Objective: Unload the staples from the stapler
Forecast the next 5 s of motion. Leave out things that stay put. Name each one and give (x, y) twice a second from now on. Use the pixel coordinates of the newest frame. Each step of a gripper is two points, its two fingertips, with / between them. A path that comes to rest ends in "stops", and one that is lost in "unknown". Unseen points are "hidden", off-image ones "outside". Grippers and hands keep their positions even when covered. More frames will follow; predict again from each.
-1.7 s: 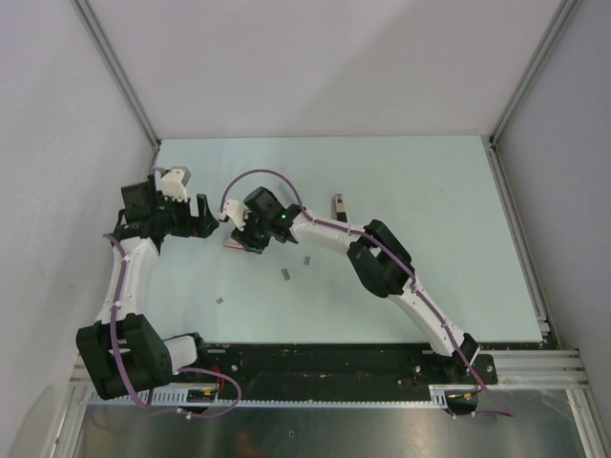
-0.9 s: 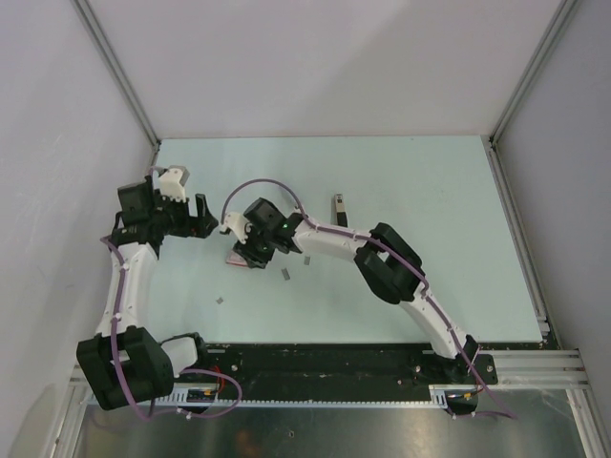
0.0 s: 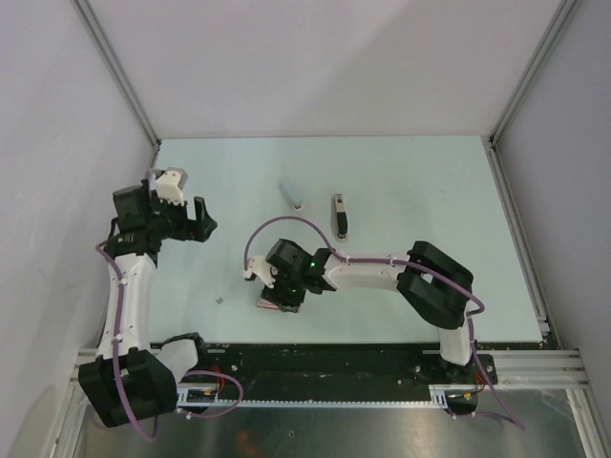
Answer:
red and white staple box: (273, 303) (276, 303) (276, 303) (282, 304) (284, 303) (286, 304) (291, 305) (297, 306) stops
robot's left gripper: (187, 218)/(215, 223) (187, 218)/(215, 223) (190, 218)/(217, 227) (194, 221)/(220, 231) (195, 222)/(221, 232) (195, 223)/(221, 233) (193, 223)/(219, 234) (192, 223)/(219, 234) (192, 228)/(219, 240) (245, 237)/(252, 245) (273, 246)/(280, 264)
robot's right gripper: (283, 309)/(286, 296) (295, 313)/(301, 291) (285, 310)/(291, 285) (272, 314)/(276, 288) (269, 315)/(272, 291) (273, 312)/(275, 295) (278, 311)/(279, 299) (291, 312)/(292, 301) (294, 315)/(299, 291) (321, 210)/(321, 210) (352, 214)/(363, 215)

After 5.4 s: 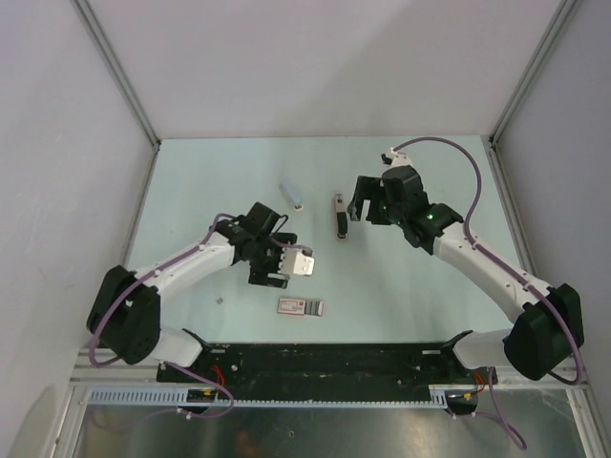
robot's left gripper: (278, 252)/(272, 281) (289, 262)/(271, 285) (298, 267)/(287, 279) (303, 266)/(295, 277) (302, 249)/(295, 266) (300, 262)/(291, 282) (298, 264)/(291, 283) (296, 265)/(290, 282) (293, 265)/(289, 281) (290, 267)/(287, 279) (288, 274)/(287, 276)
robot's right gripper: (349, 209)/(377, 211) (346, 209)/(372, 210) (346, 211)/(370, 211) (349, 215)/(371, 215) stops

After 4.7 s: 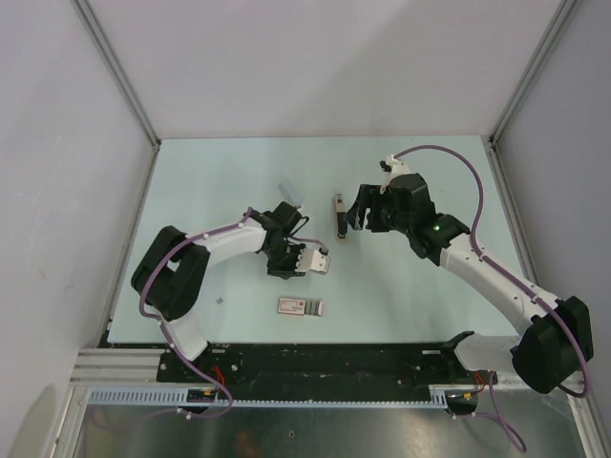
long grey staple strip: hidden hidden hidden hidden (304, 181) (303, 189) (305, 188) (308, 188) (311, 190) (313, 210) (313, 249)
robot's left gripper: (289, 271)/(287, 278) (293, 265)/(292, 268) (312, 182)/(313, 184) (309, 159)/(309, 160) (304, 172)/(304, 173) (308, 184)/(307, 186) (308, 183)/(307, 184) (308, 183)/(308, 185) (309, 184)/(308, 185) (299, 180)/(305, 193) (271, 235)/(276, 245)
robot's right gripper: (346, 216)/(367, 216) (347, 215)/(369, 215) (348, 208)/(376, 205) (329, 212)/(347, 199) (312, 202)/(323, 186) (304, 197)/(312, 184) (304, 192)/(306, 189) (303, 193)/(305, 189) (303, 192)/(304, 190) (314, 208)/(317, 207) (312, 284)/(314, 283)

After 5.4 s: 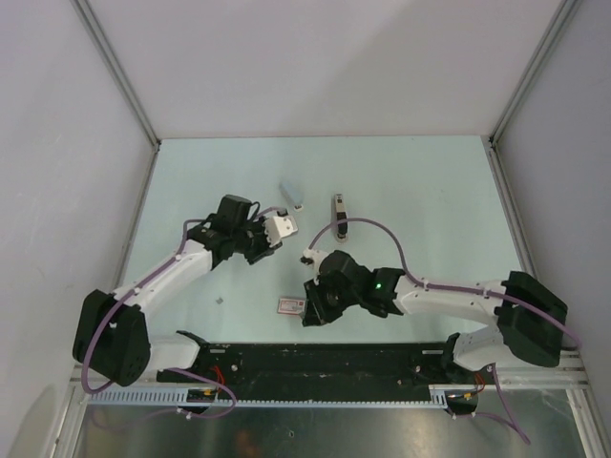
robot's right gripper: (304, 322)/(307, 321) (307, 333)/(309, 331) (309, 322)/(311, 320) (312, 315)/(314, 313) (318, 309)/(320, 307) (315, 302)/(318, 300) (312, 303)/(315, 301) (314, 304)/(316, 302) (312, 304)/(314, 301) stops

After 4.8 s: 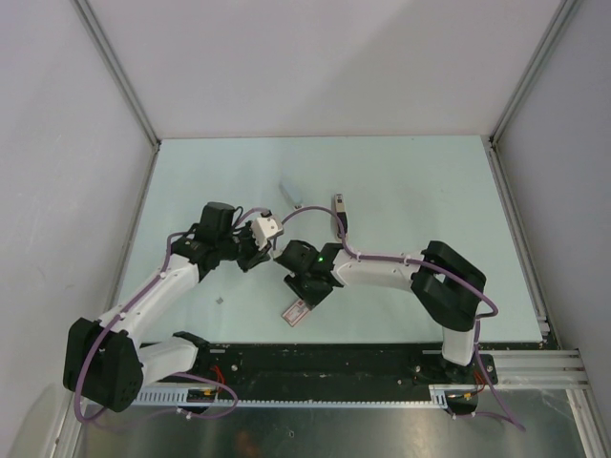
robot's right gripper: (309, 307)/(316, 300) (309, 304)/(313, 300) (307, 302)/(310, 299) (306, 301)/(309, 298) (305, 301)/(310, 297) (307, 297)/(310, 294) (311, 271)/(324, 263) (305, 284)/(314, 276) (308, 282)/(314, 277) (314, 288)/(320, 283) (318, 275)/(329, 269)

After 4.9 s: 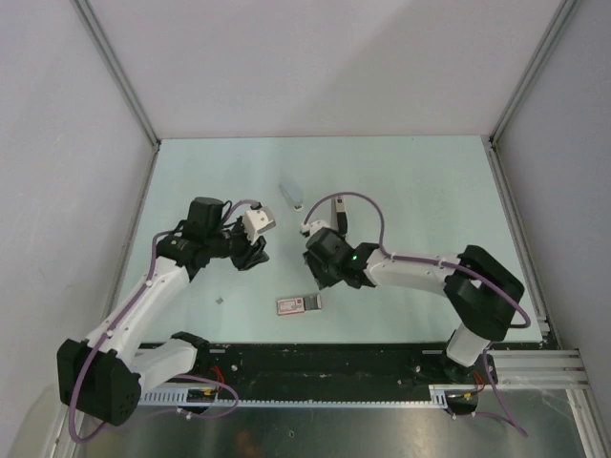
short grey staple strip: hidden (306, 260) (306, 260) (306, 260) (306, 260) (306, 260) (306, 260) (306, 260) (308, 231) (311, 191) (312, 177)
robot's left gripper: (264, 248)/(269, 258) (295, 240)/(301, 250) (301, 250)/(312, 258) (302, 257)/(312, 262) (303, 256)/(316, 260) (304, 255)/(315, 259) (306, 258)/(312, 260) (308, 258)/(311, 259) (322, 249)/(324, 249) (312, 155)/(313, 156) (312, 184)/(312, 185)
robot's right gripper: (317, 279)/(327, 273) (342, 234)/(365, 231) (357, 235)/(381, 234) (357, 234)/(380, 232) (352, 235)/(375, 233) (354, 235)/(374, 233) (354, 235)/(374, 233) (356, 237)/(373, 235) (351, 230)/(369, 227) (330, 212)/(344, 208) (316, 199)/(322, 189)

